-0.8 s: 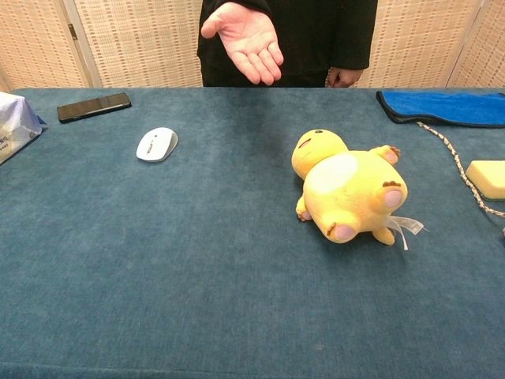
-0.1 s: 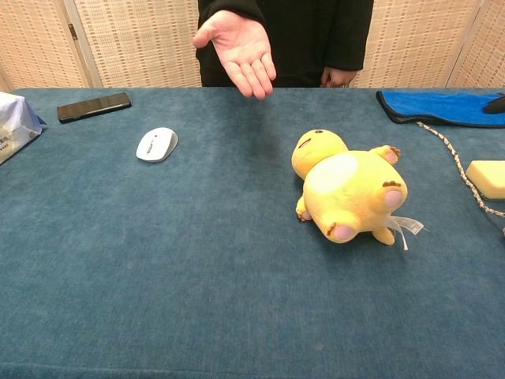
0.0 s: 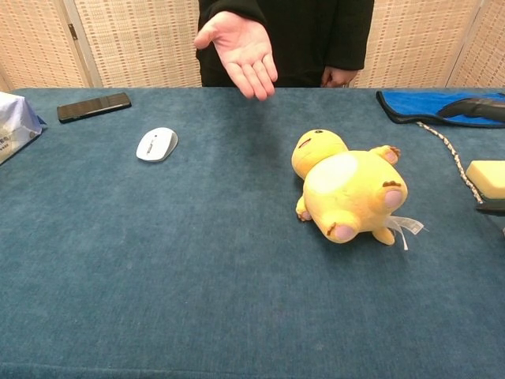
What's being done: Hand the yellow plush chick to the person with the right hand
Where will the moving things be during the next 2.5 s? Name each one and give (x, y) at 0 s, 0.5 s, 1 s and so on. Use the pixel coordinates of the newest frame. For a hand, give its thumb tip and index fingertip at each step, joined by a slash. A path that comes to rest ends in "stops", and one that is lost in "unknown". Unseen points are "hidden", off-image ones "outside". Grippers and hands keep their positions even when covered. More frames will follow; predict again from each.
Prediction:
yellow plush chick: (349, 186) (350, 186) (348, 180) (321, 56) (283, 11) (262, 13)
robot hand: (477, 208)/(438, 114) (377, 230)/(350, 147) (363, 189)/(350, 147) outside (290, 3)/(280, 0) (291, 9)/(285, 0)
human hand on the left: (198, 45)/(250, 96) (200, 51)/(252, 103) (203, 48)/(252, 101) (206, 45)/(258, 97) (213, 30)/(260, 75) (216, 13)/(249, 54)

